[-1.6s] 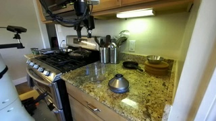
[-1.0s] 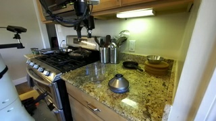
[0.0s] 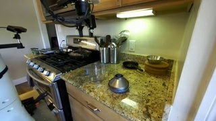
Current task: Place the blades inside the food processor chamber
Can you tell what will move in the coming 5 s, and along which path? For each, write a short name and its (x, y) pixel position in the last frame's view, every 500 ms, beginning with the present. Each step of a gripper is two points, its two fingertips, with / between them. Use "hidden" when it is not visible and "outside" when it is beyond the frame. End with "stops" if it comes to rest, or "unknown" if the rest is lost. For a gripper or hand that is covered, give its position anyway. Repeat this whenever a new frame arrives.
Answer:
gripper: (92, 37)/(82, 37) (98, 40)/(89, 40) (93, 42)/(84, 42) (90, 45)/(81, 45) (85, 52)/(76, 52) (87, 56)/(78, 55) (88, 57)/(79, 57) (91, 64)/(81, 63) (89, 66)/(83, 66) (87, 67)/(85, 66) (87, 67)/(86, 66)

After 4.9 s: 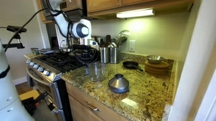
gray food processor blade: (87, 71) (86, 65) (85, 59) (87, 57) (91, 59) (94, 60) (97, 64) (96, 66) (96, 70) stops
gripper: (87, 67)/(86, 66) (87, 64)/(86, 64) (86, 57)/(85, 57) (88, 47)/(87, 47) (96, 50)/(95, 50) (96, 55)/(95, 55) (97, 59)/(96, 58) (97, 61)/(95, 61) (95, 64)/(94, 64) (96, 66)/(95, 66) (96, 66)/(95, 66)

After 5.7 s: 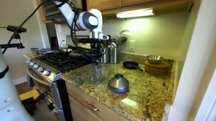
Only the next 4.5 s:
gray food processor blade: (97, 70) (96, 70) (96, 71) (96, 71) (97, 72) (97, 72) (97, 73) stops
gripper: (96, 65)/(95, 64) (97, 65)/(96, 65) (96, 66)/(95, 65) (96, 66)/(95, 66) (97, 66)/(96, 66) (97, 67)/(96, 67) (97, 67)/(95, 67) (96, 69)/(95, 69) (97, 68)/(92, 67) (97, 61)/(88, 59)

